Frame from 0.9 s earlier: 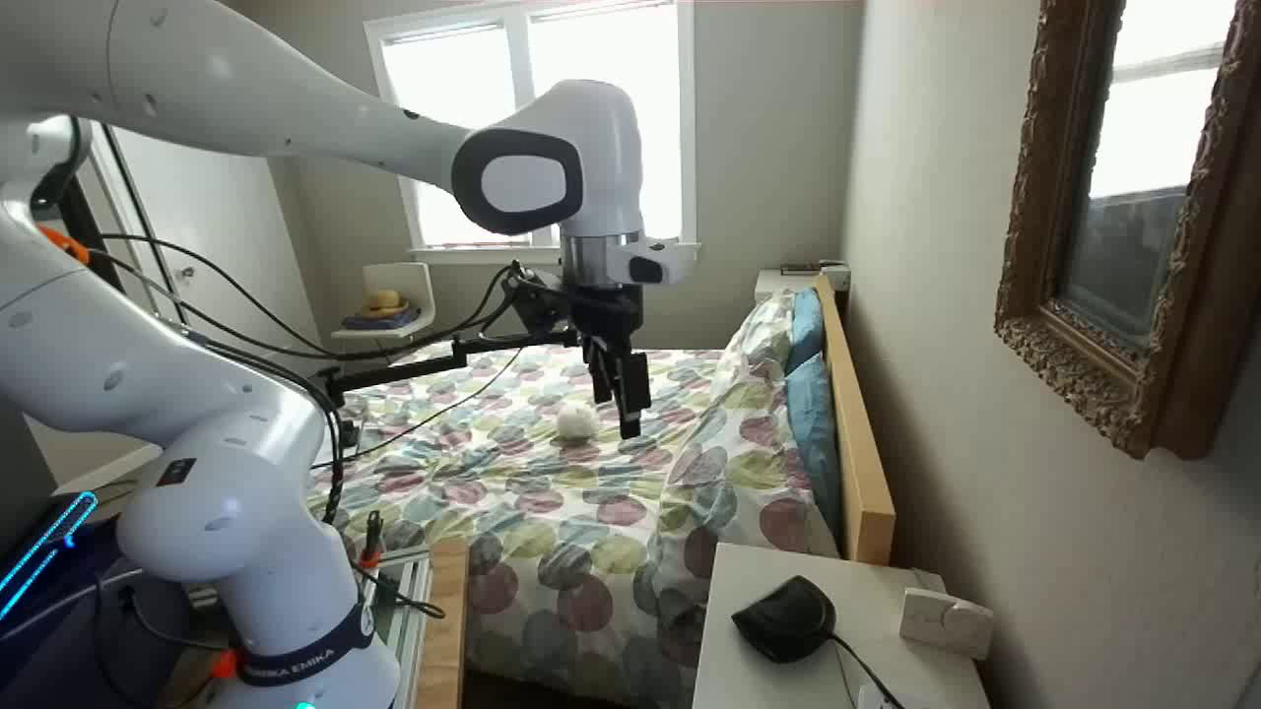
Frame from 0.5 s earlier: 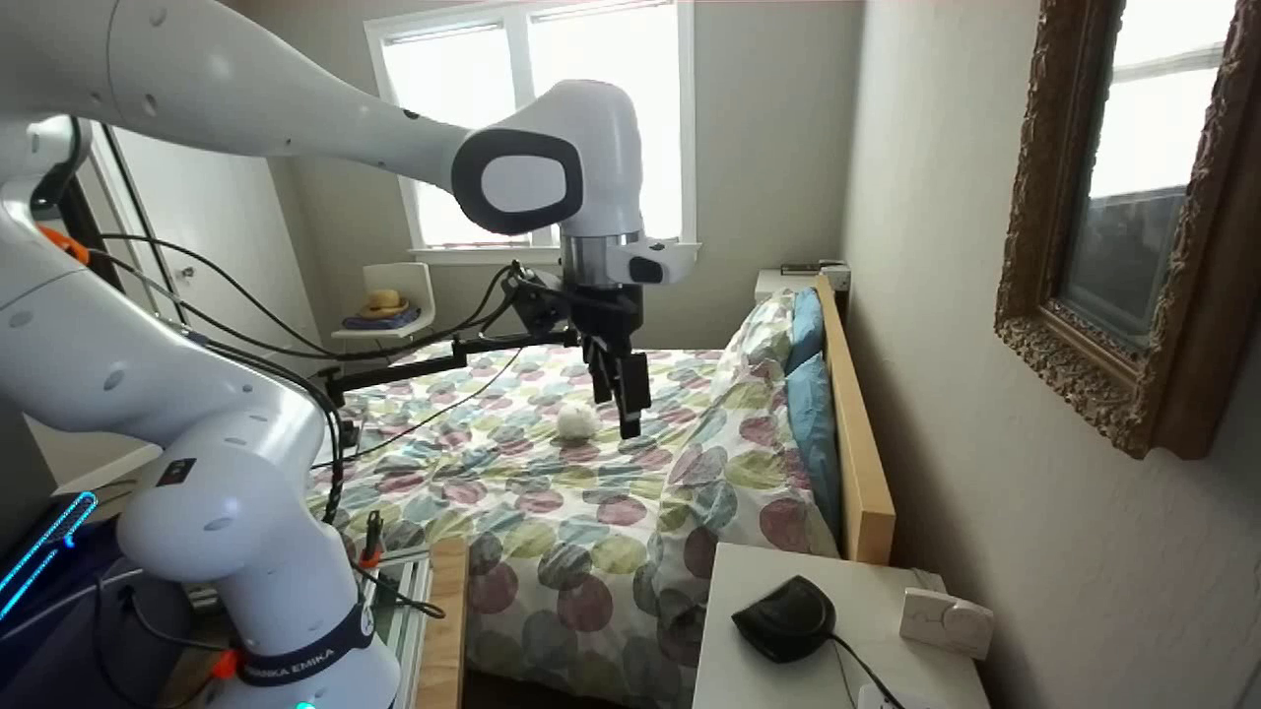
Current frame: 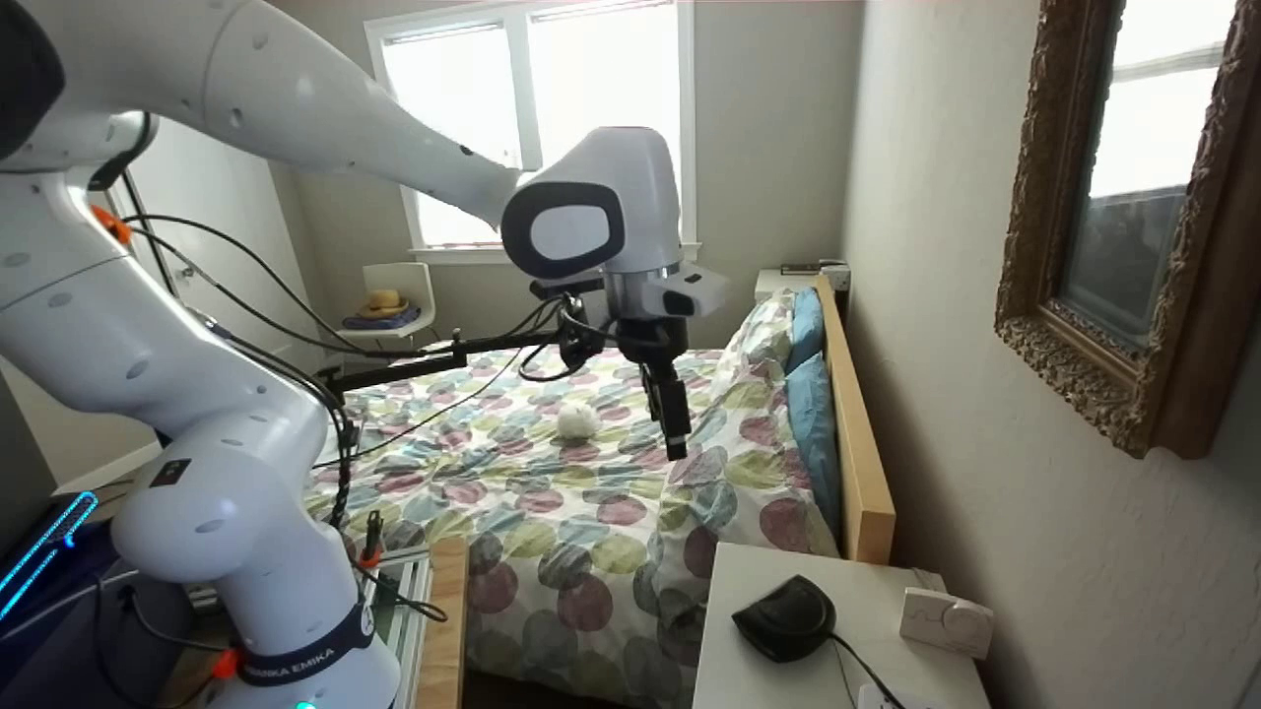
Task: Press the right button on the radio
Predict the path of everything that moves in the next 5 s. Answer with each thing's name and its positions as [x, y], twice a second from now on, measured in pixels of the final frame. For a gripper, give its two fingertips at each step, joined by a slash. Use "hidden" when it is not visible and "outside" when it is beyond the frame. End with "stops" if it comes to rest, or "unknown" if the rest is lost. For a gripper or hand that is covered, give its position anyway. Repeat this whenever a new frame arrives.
gripper: [677, 456]/[660, 421] [728, 514]/[728, 489] [751, 546]/[751, 545] [762, 574]/[762, 573] [763, 576]/[763, 575] [766, 592]/[766, 591] [768, 606]/[768, 605] [773, 616]/[773, 614] [774, 616]/[773, 615] [771, 615]/[771, 614] [766, 553]/[765, 552]

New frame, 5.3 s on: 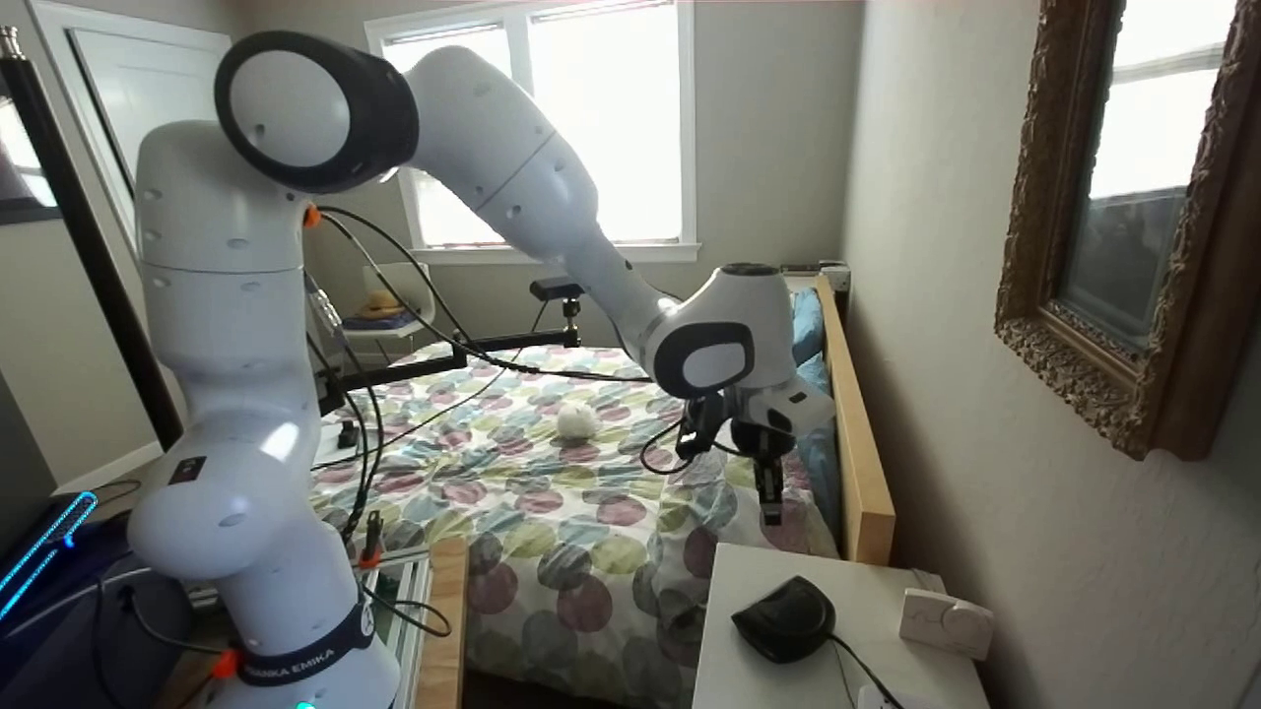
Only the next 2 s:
gripper: [774, 523]/[774, 522] [758, 503]/[758, 503] [746, 489]/[746, 489] [747, 487]/[748, 482] [748, 489]/[749, 471]

